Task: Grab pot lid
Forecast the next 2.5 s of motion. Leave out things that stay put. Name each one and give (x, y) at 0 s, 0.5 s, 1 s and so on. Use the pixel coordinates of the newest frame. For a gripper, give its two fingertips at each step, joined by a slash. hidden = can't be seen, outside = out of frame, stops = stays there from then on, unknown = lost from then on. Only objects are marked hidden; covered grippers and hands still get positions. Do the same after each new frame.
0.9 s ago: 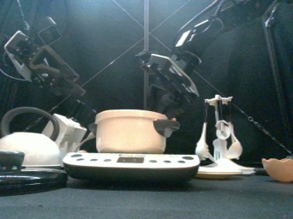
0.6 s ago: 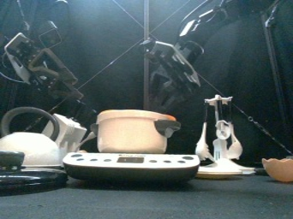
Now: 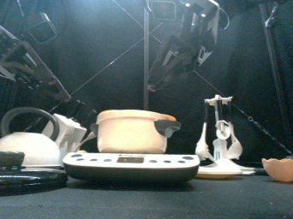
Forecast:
black pot lid: (10, 176) (10, 176) (10, 176) (10, 176) (6, 170) (1, 161)
left gripper: (70, 98)/(67, 101) (47, 97)/(40, 99) (38, 149)/(0, 144) (31, 159)/(1, 158) (20, 160)/(1, 160) (12, 153)/(0, 152)
right gripper: (149, 89)/(153, 91) (159, 99)/(163, 102) (173, 108)/(177, 110) (174, 111)/(178, 112) stops

